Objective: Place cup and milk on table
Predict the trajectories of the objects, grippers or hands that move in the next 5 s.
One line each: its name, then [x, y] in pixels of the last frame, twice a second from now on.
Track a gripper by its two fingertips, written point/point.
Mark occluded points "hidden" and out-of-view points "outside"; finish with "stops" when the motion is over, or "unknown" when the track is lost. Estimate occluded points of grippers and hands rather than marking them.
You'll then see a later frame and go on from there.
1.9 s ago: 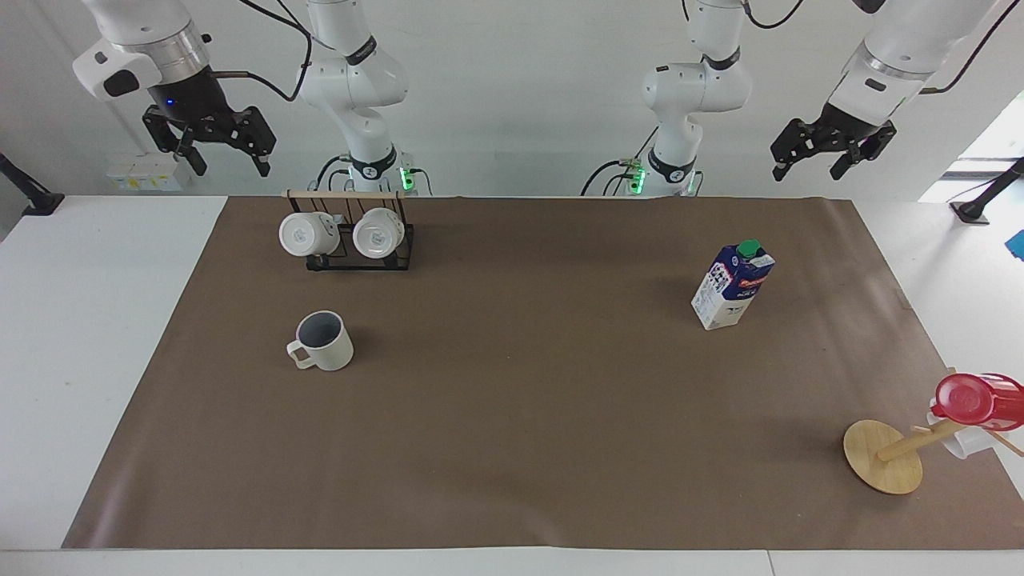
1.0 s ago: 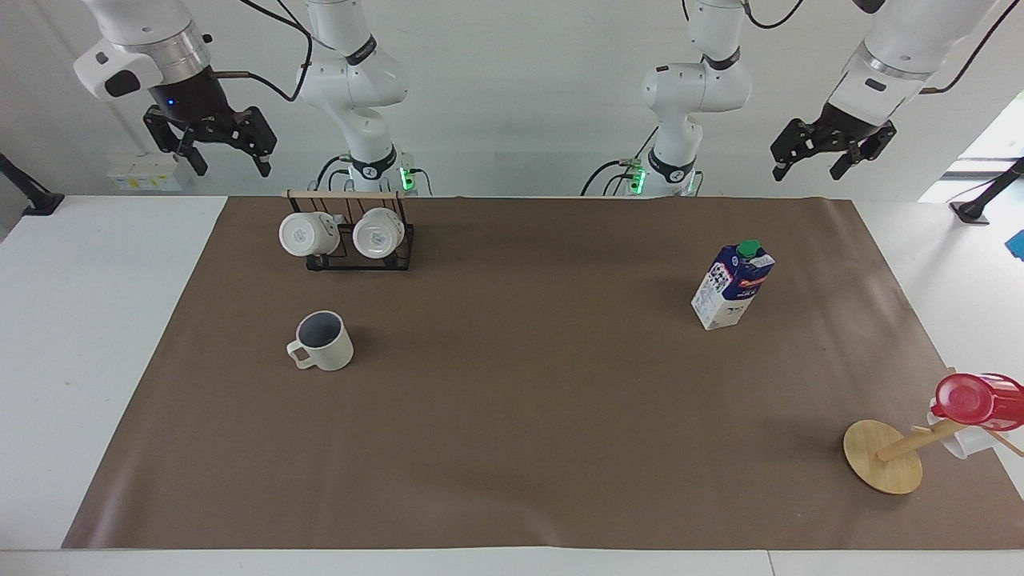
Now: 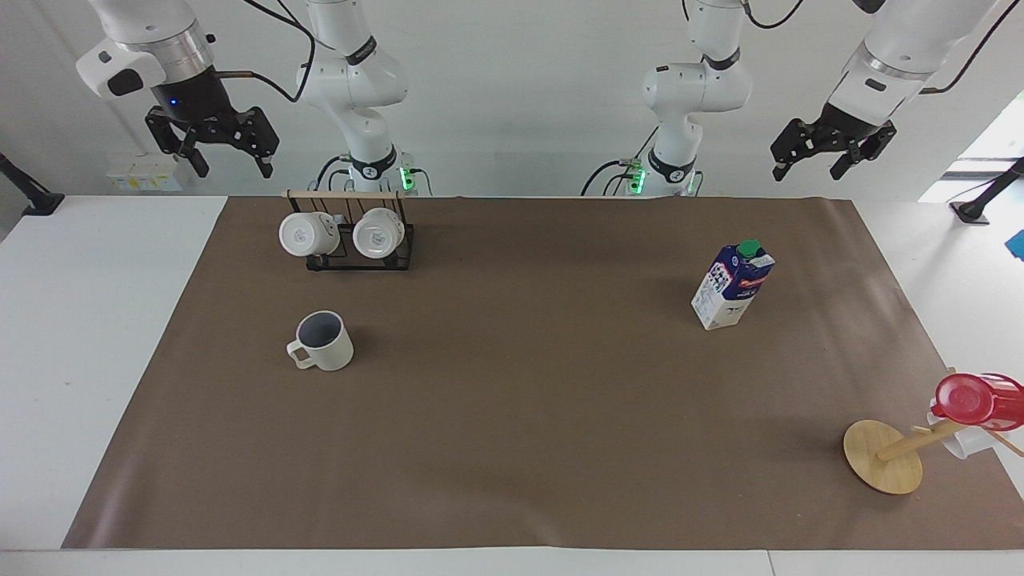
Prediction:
robot's right gripper: [206, 173]/[266, 174] [211, 174]/[271, 174] [211, 174]/[271, 174] [211, 174]/[271, 175] [224, 194]/[280, 201] [276, 241]/[329, 249] [304, 311]/[349, 324] [312, 321]/[353, 336] [314, 329]/[353, 346] [329, 337]/[350, 346] [338, 343]/[340, 343]

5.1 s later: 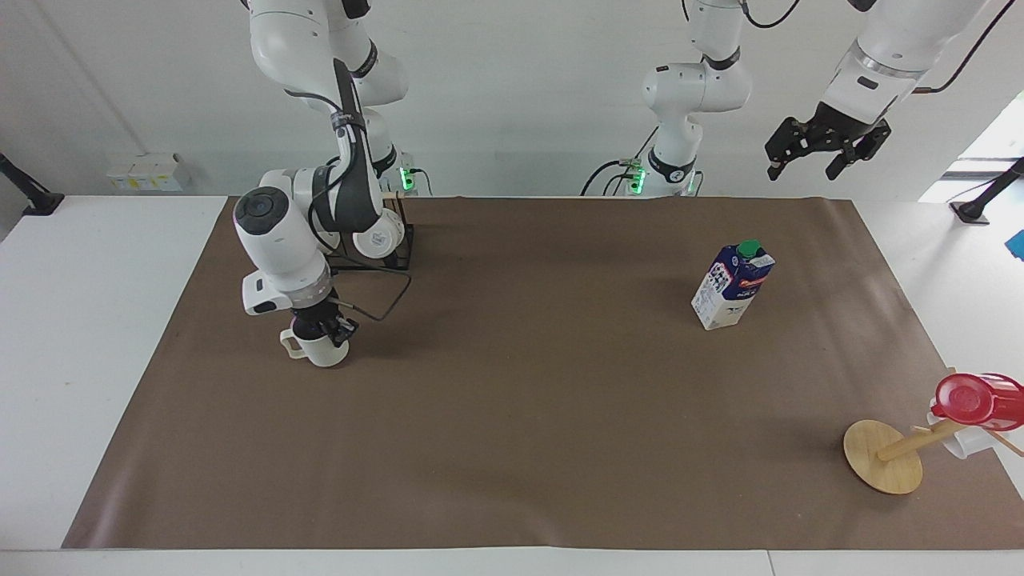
white mug with dark interior: [318, 338] [315, 334] [375, 306] [461, 291] [496, 293] [513, 296] stops
robot's left gripper: [776, 175]/[830, 174] [775, 175]/[829, 175] [761, 178]/[814, 179] [756, 195]/[808, 195] [751, 222]/[801, 221] [745, 238]/[792, 237] [740, 245]/[786, 245] [737, 251]/[783, 250] [733, 260]/[778, 260] [726, 266]/[770, 265] [722, 268]/[760, 266]
robot's right gripper: [337, 343]/[338, 343] [341, 322]/[343, 322] [418, 303]/[420, 303] [490, 287]/[492, 288] [528, 291]/[530, 291] [532, 295]/[535, 295] [522, 292]/[550, 294] [493, 273]/[540, 274] [435, 256]/[484, 259] [342, 232]/[394, 236] [274, 223]/[325, 226]

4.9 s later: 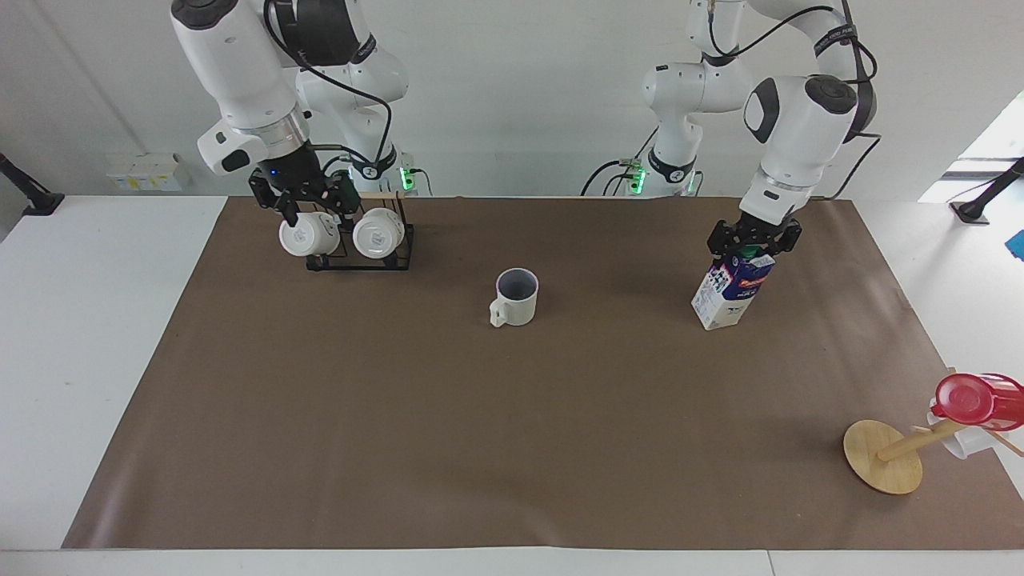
blue and white milk carton: [731, 285] [729, 286] [714, 281] [662, 275] [650, 274] [595, 279] [589, 280] stops
robot's left gripper: [722, 268]/[760, 266] [732, 271]/[756, 270] [711, 264]/[733, 261] [652, 255]/[674, 252] [596, 260]/[619, 258] [586, 266]/[608, 263] [581, 268]/[603, 266] [579, 267]/[603, 266] [579, 268]/[605, 266] [571, 262]/[615, 259] [588, 244]/[636, 242]
robot's right gripper: [281, 223]/[332, 226] [233, 205]/[286, 210] [216, 189]/[275, 193] [221, 187]/[281, 190] [220, 187]/[280, 190] [217, 184]/[275, 187] [210, 182]/[267, 186] [214, 181]/[270, 186] stops

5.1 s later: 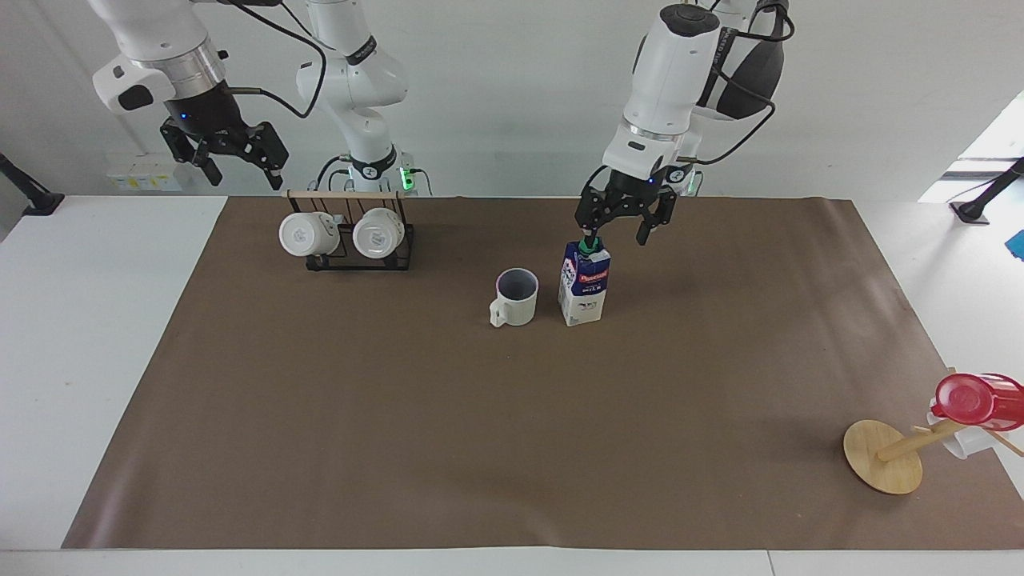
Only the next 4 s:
robot's left gripper: [594, 246]/[641, 243] [650, 251]/[694, 242] [709, 229]/[758, 222] [743, 204]/[796, 200] [766, 193]/[820, 192] stops

